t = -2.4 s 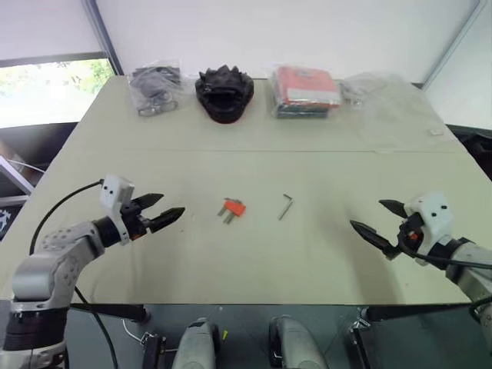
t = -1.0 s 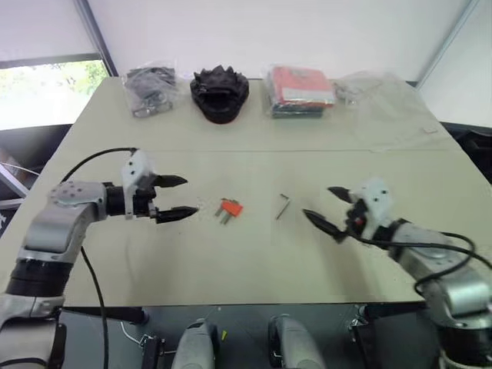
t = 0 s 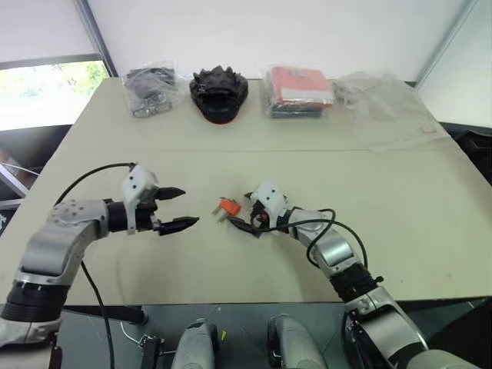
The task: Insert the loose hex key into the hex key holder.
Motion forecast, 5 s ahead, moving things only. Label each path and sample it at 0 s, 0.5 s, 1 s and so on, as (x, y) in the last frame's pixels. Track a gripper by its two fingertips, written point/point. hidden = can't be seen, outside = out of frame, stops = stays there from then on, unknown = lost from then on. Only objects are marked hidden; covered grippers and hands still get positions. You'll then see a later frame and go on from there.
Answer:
orange hex key holder: (228, 208) (234, 202) (248, 166) (253, 161) (253, 161) (252, 162) (252, 163) (253, 163) (254, 163) (245, 168) (233, 175)
left gripper: (200, 218)/(186, 192) (200, 214)/(185, 188) (222, 172)/(208, 154) (251, 163)/(244, 144) (262, 167)/(254, 147) (267, 166)/(261, 149) (267, 163)/(260, 152) (266, 167)/(260, 151) (266, 165)/(260, 156) (257, 171)/(251, 164) (245, 180)/(241, 173)
right gripper: (227, 218)/(244, 195) (239, 206)/(245, 195) (256, 171)/(258, 157) (262, 167)/(263, 153) (262, 167)/(262, 152) (262, 169)/(260, 153) (261, 171)/(259, 154) (262, 169)/(260, 154) (263, 167)/(264, 153) (272, 167)/(287, 151) (284, 168)/(315, 148)

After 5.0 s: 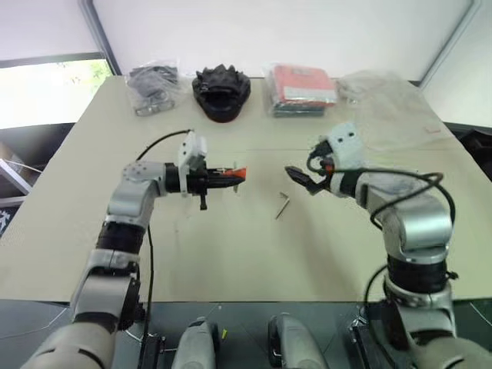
orange hex key holder: (233, 175) (239, 175) (242, 173) (241, 172) (239, 173) (233, 174) (225, 162) (245, 151) (255, 138) (257, 133) (257, 132)
silver hex key: (284, 206) (286, 206) (279, 205) (274, 204) (276, 204) (281, 202) (287, 128) (280, 83) (271, 88) (270, 96) (272, 99)
left gripper: (245, 180)/(241, 173) (252, 178)/(246, 172) (255, 175)/(250, 170) (254, 173)/(249, 168) (252, 175)/(246, 170) (246, 175)/(241, 171) (238, 164)/(234, 159) (259, 155)/(254, 149) (269, 141)/(263, 136) (270, 137)/(265, 131) (270, 136)/(265, 131)
right gripper: (284, 168)/(315, 148) (277, 190)/(304, 178) (272, 206)/(293, 196) (269, 208)/(286, 197) (264, 202)/(281, 191) (270, 202)/(275, 198) (283, 132)/(287, 126) (279, 66)/(284, 64) (271, 68)/(276, 67) (268, 78)/(274, 76) (272, 80)/(277, 78)

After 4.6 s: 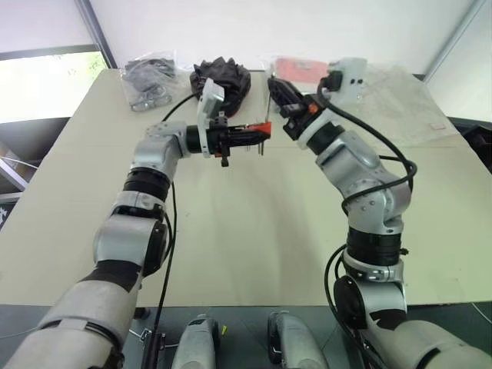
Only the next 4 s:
silver hex key: (270, 98) (273, 100) (274, 99) (273, 97) (269, 106) (271, 106) (270, 113) (268, 123) (266, 139)
right gripper: (268, 79)/(274, 78) (273, 81)/(278, 78) (274, 80)/(280, 78) (273, 78)/(278, 75) (269, 88)/(274, 85) (271, 88)/(277, 85) (269, 94)/(274, 92) (261, 103)/(268, 101) (264, 124)/(295, 107)

